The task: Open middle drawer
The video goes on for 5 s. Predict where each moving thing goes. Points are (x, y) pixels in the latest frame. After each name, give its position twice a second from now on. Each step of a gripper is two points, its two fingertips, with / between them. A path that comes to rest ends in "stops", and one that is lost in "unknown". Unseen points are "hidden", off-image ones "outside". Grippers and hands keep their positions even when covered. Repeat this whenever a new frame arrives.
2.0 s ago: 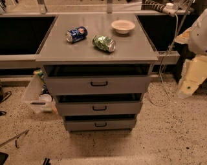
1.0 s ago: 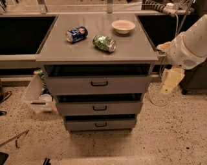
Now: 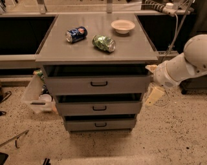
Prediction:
robot gripper: (146, 67)/(146, 106) (143, 76)/(142, 114) (138, 85)/(137, 122) (132, 95)/(131, 129) (126, 104)/(124, 137) (120, 100)/(118, 129) (117, 97)/(115, 126) (117, 99)/(114, 125) (117, 98)/(114, 124) (116, 97)/(113, 123) (116, 96)/(113, 122)

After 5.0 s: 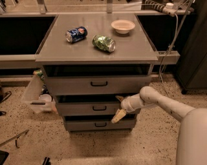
gray drawer with black handle: (99, 105) (99, 105) (99, 105) (99, 105) (99, 106) (99, 107) (99, 108) (99, 110) (99, 112) (99, 115) (99, 118)
robot gripper: (116, 96)/(113, 122) (116, 97)/(112, 122) (114, 98)/(111, 123) (113, 98)/(110, 123) (112, 100)/(110, 125) (111, 102)/(110, 127) (110, 103)/(110, 130) (109, 108)/(110, 134) (110, 112)/(112, 140) (113, 119)/(116, 149) (117, 126)/(120, 157)

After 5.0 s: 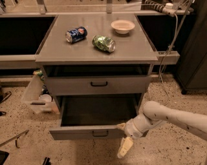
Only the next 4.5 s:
gray drawer with black handle: (99, 118) (99, 118) (99, 118) (100, 119) (100, 121) (100, 123) (100, 125) (100, 129) stops
robot gripper: (117, 126)/(120, 157) (113, 119)/(116, 149) (111, 119)/(115, 149) (111, 124)/(115, 152) (111, 128)/(115, 157) (112, 132)/(116, 161) (112, 137)/(117, 164) (114, 144)/(120, 164) (114, 146)/(121, 164) (113, 147)/(120, 164)

